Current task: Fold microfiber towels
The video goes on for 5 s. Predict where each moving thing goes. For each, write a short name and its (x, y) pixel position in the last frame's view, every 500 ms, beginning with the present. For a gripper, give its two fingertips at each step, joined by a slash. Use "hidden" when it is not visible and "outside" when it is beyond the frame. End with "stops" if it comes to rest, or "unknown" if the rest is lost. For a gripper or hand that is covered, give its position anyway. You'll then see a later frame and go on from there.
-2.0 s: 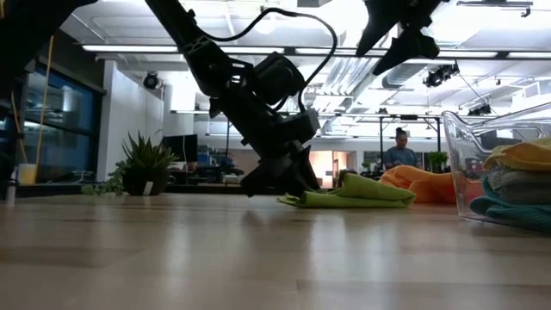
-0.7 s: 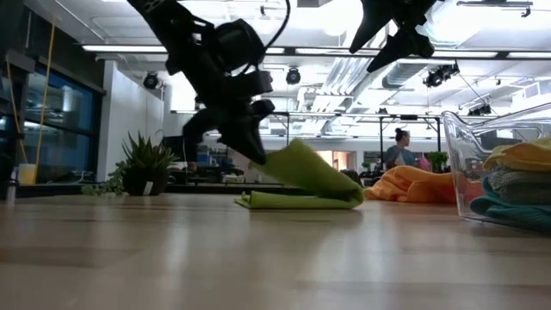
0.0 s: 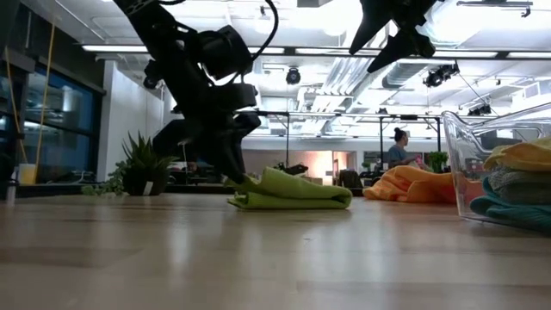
green microfiber towel: (291, 192) (289, 192) (287, 194) (287, 194) (293, 191) (324, 178) (356, 165) (401, 134) (455, 89) (510, 45) (531, 100)
robot's left gripper: (243, 181)/(243, 182) (244, 180)/(236, 184) (235, 127)/(227, 121) (218, 46)/(217, 12) (207, 41)/(208, 8) (204, 53)/(211, 29) (203, 55)/(211, 33) (205, 54)/(213, 32) (205, 51)/(214, 29) (209, 44)/(215, 20) (210, 43)/(215, 18)
robot's right gripper: (351, 56)/(368, 72) (351, 56)/(368, 72) (351, 68)/(368, 85) (321, 157)/(342, 170) (304, 198)/(329, 208) (318, 218)/(319, 218) (371, 175)/(371, 175) (389, 39)/(389, 39) outside outside outside

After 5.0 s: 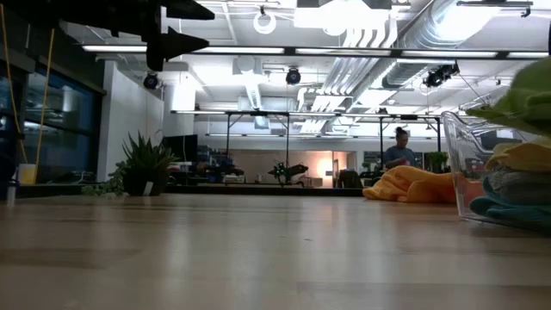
green microfiber towel: (531, 100) (530, 119) stops
orange microfiber towel: (423, 186) (423, 186) (423, 186) (423, 186) (423, 186) (423, 186) (423, 186) (423, 186) (400, 186) (342, 187) (319, 188)
robot's left gripper: (210, 43)/(215, 18) (208, 48)/(215, 24) (208, 48)/(215, 24) (208, 48)/(215, 24) (215, 32)/(216, 1) outside outside outside (210, 0)/outside (209, 30)/(212, 5) (208, 90)/(217, 70)
robot's right gripper: outside outside outside outside (464, 9)/(482, 43) outside/(363, 31) outside/(345, 12) (383, 132)/(406, 134) (409, 183)/(411, 183) (312, 184)/(312, 184) (320, 105)/(323, 108)

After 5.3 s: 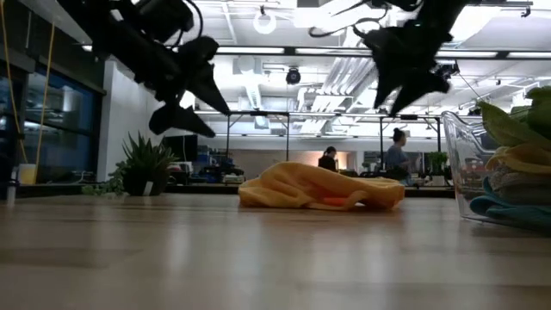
orange microfiber towel: (319, 188) (319, 188) (319, 188) (319, 187) (319, 187) (319, 188) (319, 188) (307, 184) (252, 167) (219, 162) (224, 171)
robot's left gripper: (214, 135)/(229, 115) (201, 178)/(222, 166) (233, 203)/(254, 184) (254, 164)/(261, 157) (241, 143)/(244, 140) (237, 204)/(256, 189) (243, 193)/(260, 177) (269, 148)/(270, 147) (246, 42)/(246, 42) (257, 116)/(257, 116) (284, 93)/(284, 93)
robot's right gripper: (373, 109)/(386, 117) (394, 115)/(411, 119) (392, 114)/(408, 118) (384, 110)/(401, 116) (383, 110)/(400, 115) (383, 110)/(400, 115) (382, 109)/(399, 114) (378, 107)/(396, 113) (348, 85)/(363, 97) (339, 76)/(353, 89) (341, 77)/(354, 90)

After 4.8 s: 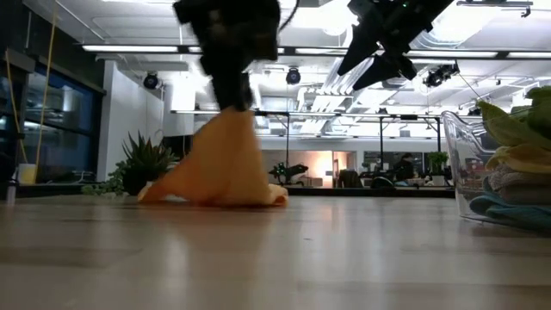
orange microfiber towel: (219, 169) (232, 176) (246, 182) (257, 188) (257, 188) (258, 187) (260, 171) (257, 129) (249, 101) (249, 151) (267, 175)
robot's left gripper: (240, 113)/(240, 113) (282, 150)/(282, 150) (271, 150)/(274, 148) (267, 131)/(271, 118) (258, 170)/(262, 164) (267, 170)/(268, 165) (281, 140)/(281, 140) (270, 33)/(270, 33) outside (282, 44)/(282, 44) (286, 133)/(286, 133)
robot's right gripper: (339, 76)/(353, 89) (344, 81)/(358, 93) (342, 80)/(357, 92) (341, 79)/(356, 91) (338, 75)/(353, 89) (338, 75)/(353, 89) (338, 75)/(353, 89) (323, 53)/(335, 70) (313, 32)/(322, 52) (324, 42)/(331, 63) (318, 62)/(328, 82)

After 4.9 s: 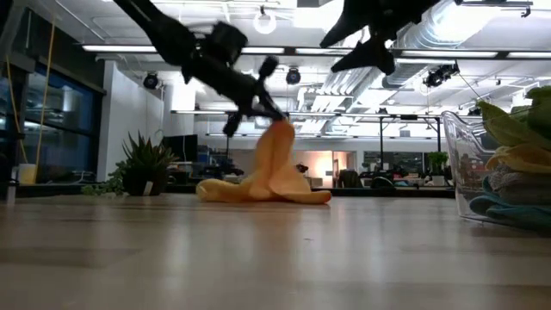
orange microfiber towel: (267, 175) (266, 177) (265, 180) (265, 180) (265, 180) (263, 179) (264, 177) (274, 165) (279, 133) (279, 120) (285, 124)
robot's left gripper: (285, 116)/(285, 116) (280, 151)/(280, 151) (281, 143)/(281, 143) (283, 140)/(283, 140) (283, 140)/(283, 140) (283, 140)/(283, 140) (283, 140)/(283, 140) (275, 106)/(275, 106) (258, 33)/(258, 33) (250, 22)/(250, 22) (255, 42)/(255, 42)
robot's right gripper: (321, 48)/(331, 70) (315, 149)/(329, 156) (314, 173)/(338, 186) (294, 189)/(319, 204) (303, 190)/(328, 202) (293, 178)/(316, 192) (304, 183)/(305, 184) (320, 122)/(320, 122) (336, 78)/(336, 78) (349, 64)/(349, 64) (340, 48)/(340, 48)

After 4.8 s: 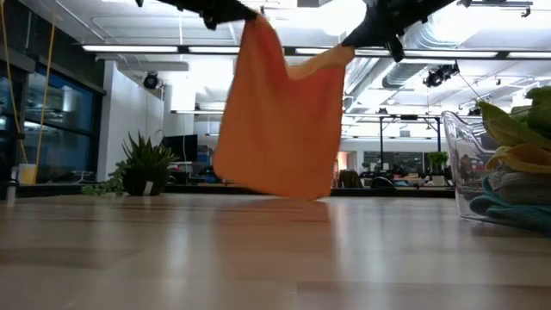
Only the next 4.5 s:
orange microfiber towel: (280, 119) (292, 131) (298, 149) (300, 169) (301, 187) (301, 194) (300, 201) stops
robot's left gripper: (254, 16)/(254, 16) (240, 66)/(240, 66) outside (223, 89)/(223, 89) (240, 154)/(240, 154) (239, 159)/(240, 159) (230, 141)/(236, 141) (219, 104)/(217, 94) (188, 131)/(169, 127) (187, 130)/(169, 124)
robot's right gripper: (343, 47)/(343, 47) (345, 61)/(345, 61) outside (379, 89)/(379, 89) (373, 153)/(373, 153) (373, 166)/(373, 166) (352, 138)/(370, 148) (356, 104)/(363, 126) (380, 121)/(381, 141) (407, 164)/(394, 175)

